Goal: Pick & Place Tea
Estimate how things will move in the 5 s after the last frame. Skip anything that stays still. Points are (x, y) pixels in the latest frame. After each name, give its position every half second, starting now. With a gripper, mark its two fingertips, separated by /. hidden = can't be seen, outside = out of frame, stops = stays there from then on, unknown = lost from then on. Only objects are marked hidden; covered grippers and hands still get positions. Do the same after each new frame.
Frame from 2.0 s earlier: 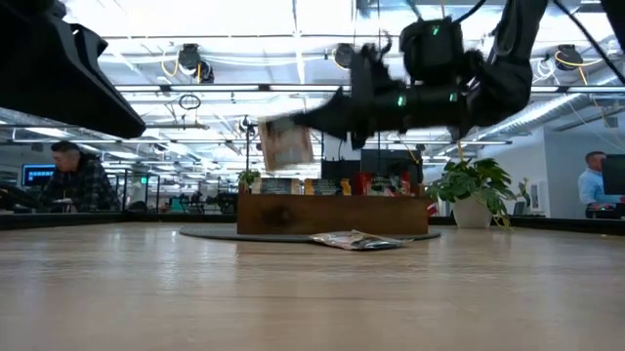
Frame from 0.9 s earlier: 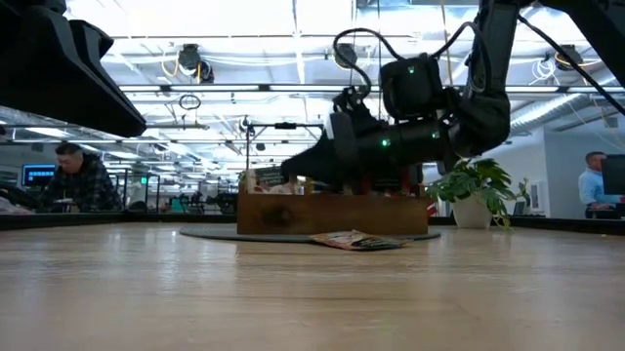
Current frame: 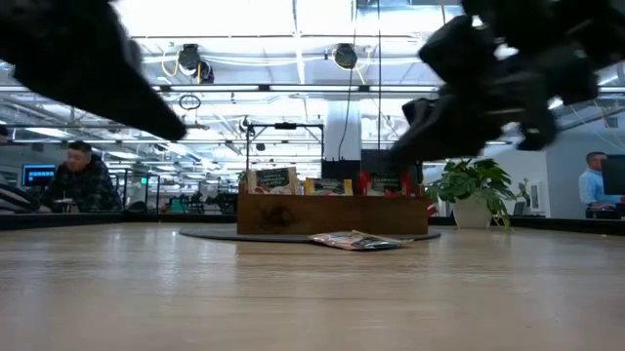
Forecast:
red strawberry tea packet: hidden hidden hidden hidden (559, 239) (540, 240) (510, 242) (480, 243) (468, 240) (461, 236) (438, 223)
red strawberry tea packet: hidden hidden hidden hidden (581, 275) (569, 272) (549, 266) (529, 260) stops
left gripper: (177, 136)/(184, 130) (264, 177)/(271, 172) (310, 162)/(270, 171) (356, 146)/(268, 170) (359, 155)/(265, 172) (372, 174)/(297, 177) (391, 200)/(354, 182) (410, 227)/(410, 188) (421, 235)/(424, 202) (429, 238)/(427, 218) (409, 222)/(407, 211)
right gripper: (389, 160)/(393, 155) (436, 151)/(435, 145) outside outside (576, 246)/(566, 240) (549, 244)/(540, 239) (505, 242)/(497, 237) (460, 240)/(453, 235) (440, 239)/(433, 234) (426, 238)/(419, 233) (412, 186)/(405, 181)

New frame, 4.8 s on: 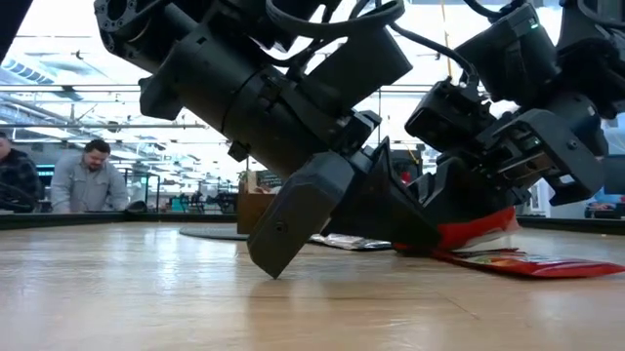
red strawberry tea packet: (457, 233) (410, 208) (407, 152) (416, 88) (417, 76) (416, 77) (427, 78) (489, 75) (508, 98) (456, 99) (454, 94)
left gripper: (435, 240)/(430, 228) (369, 194)/(373, 186) (362, 135)/(367, 128) (370, 73)/(374, 66) (364, 66)/(369, 56) (356, 72)/(361, 58) (361, 73)/(355, 65) (426, 55)/(355, 90) (439, 40)/(352, 104) (437, 47)/(412, 76) (430, 74)/(421, 92)
right gripper: (418, 237)/(410, 232) (403, 109)/(397, 105) (418, 75)/(420, 88) (441, 66)/(453, 97) (438, 67)/(449, 93) (428, 71)/(437, 85) (433, 75)/(440, 79) (493, 80)/(499, 83) (509, 111)/(514, 108) (456, 114)/(462, 110) (452, 108)/(458, 104)

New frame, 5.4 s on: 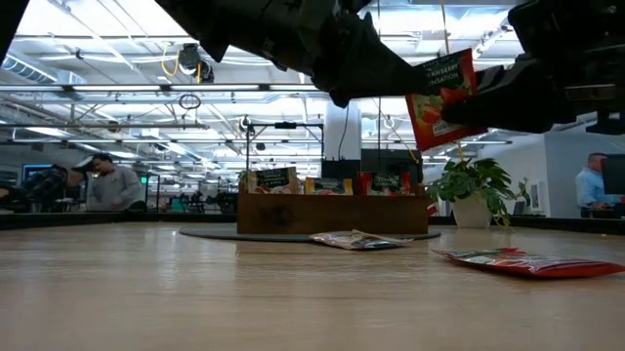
red strawberry tea packet: (443, 99) (431, 135) (430, 135) (427, 141) (418, 162) (402, 166) (387, 170) (382, 172) (383, 173) (386, 165) (391, 178)
left gripper: (430, 84)/(426, 88) (409, 113)/(405, 115) (408, 113)/(404, 115) (407, 111)/(403, 114) (403, 95)/(394, 103) (374, 76)/(365, 86) (346, 58)/(337, 69) (328, 58)/(318, 69) (322, 67)/(312, 79) (324, 72)/(315, 83) (323, 80)/(314, 91)
right gripper: (441, 114)/(447, 109) (473, 162)/(476, 153) (458, 93)/(462, 115) (427, 123)/(436, 126) (412, 147)/(418, 144) (398, 153)/(404, 151) (384, 160)/(390, 158) (380, 164)/(385, 161) (384, 166)/(389, 162) (389, 158)/(393, 154) (393, 171)/(397, 169)

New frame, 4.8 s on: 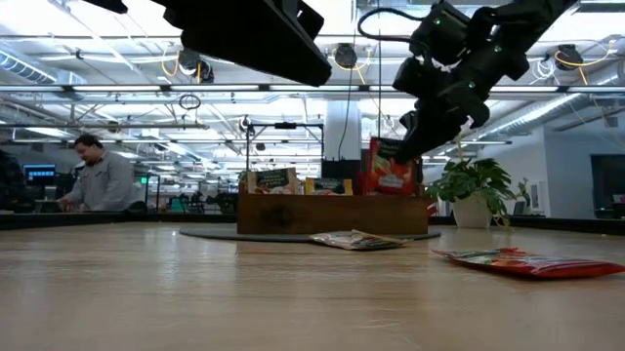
beige tea packet: (274, 193) (274, 195) (274, 195) (274, 195) (274, 195) (267, 195) stops
red strawberry tea packet: (393, 168) (389, 193) (389, 196) (390, 196) (390, 196) (384, 196) (379, 197) (382, 196) hidden hidden (385, 195)
beige tea packet: (359, 241) (359, 241) (359, 241) (359, 241) (359, 241) (343, 239) (329, 239) (339, 247) (342, 253) stops
wooden tea box: (333, 214) (334, 214) (334, 214) (334, 214) (334, 214) (326, 214) (317, 214) (321, 214) (325, 214) stops
left gripper: (328, 71)/(319, 83) (315, 94)/(307, 103) (293, 128)/(296, 123) (286, 169)/(292, 162) (266, 190)/(273, 182) (257, 198)/(266, 191) (252, 207)/(260, 200) (256, 231)/(265, 224) (268, 236)/(276, 230) (270, 228)/(279, 222) (269, 221)/(277, 214)
right gripper: (394, 160)/(398, 157) (390, 188)/(394, 186) (382, 146)/(386, 143) (382, 141)/(386, 138) (378, 197)/(382, 193) (352, 221)/(352, 217) (329, 232)/(326, 227) (337, 235)/(331, 229) (337, 211)/(330, 204) (338, 205)/(331, 198) (341, 223)/(333, 216)

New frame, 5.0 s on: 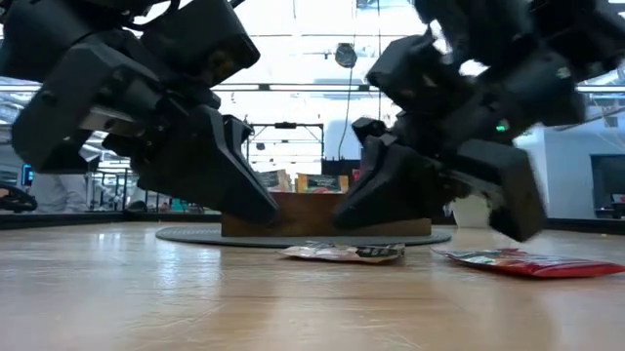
beige tea packet: (342, 253) (344, 242) (355, 258) (361, 268) (340, 267) (340, 265) (343, 264) (324, 261) (314, 259) stops
left gripper: (269, 221)/(277, 214) (267, 220)/(275, 214) (256, 219)/(265, 212) (256, 222)/(266, 215) (274, 245)/(284, 238) (251, 262)/(263, 254) (253, 222)/(262, 215) (260, 222)/(268, 218) (256, 216)/(253, 239) (264, 215)/(246, 248) (277, 203)/(256, 242)
right gripper: (341, 223)/(333, 216) (325, 239)/(318, 234) (315, 201)/(307, 194) (375, 208)/(364, 202) (440, 259)/(428, 252) (382, 241)/(372, 235) (420, 242)/(407, 235) (404, 264)/(391, 255) (392, 270)/(378, 260) stops

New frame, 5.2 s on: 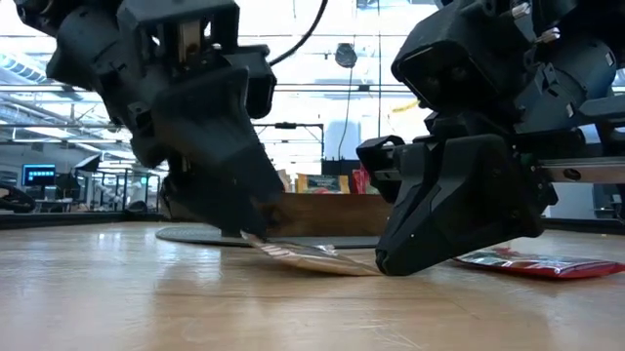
beige tea packet: (311, 258) (284, 257) (257, 256) (227, 256) (230, 198) (263, 72) (274, 77) (300, 60) (326, 43) (357, 24) (398, 2)
left gripper: (280, 194)/(262, 237) (270, 204)/(252, 240) (261, 214)/(242, 244) (218, 253)/(203, 256) (215, 188)/(205, 194) (251, 67)/(239, 76) (258, 68)/(246, 75) (249, 45)/(239, 51) (240, 22)/(231, 26) (242, 3)/(221, 11) (275, 0)/(209, 29)
right gripper: (392, 270)/(378, 260) (363, 270)/(349, 260) (334, 270)/(320, 260) (321, 266)/(309, 257) (385, 203)/(373, 196) (325, 41)/(323, 66) (316, 50)/(314, 88) (339, 45)/(339, 71) (362, 40)/(365, 54) (388, 29)/(393, 32) (417, 0)/(424, 0)

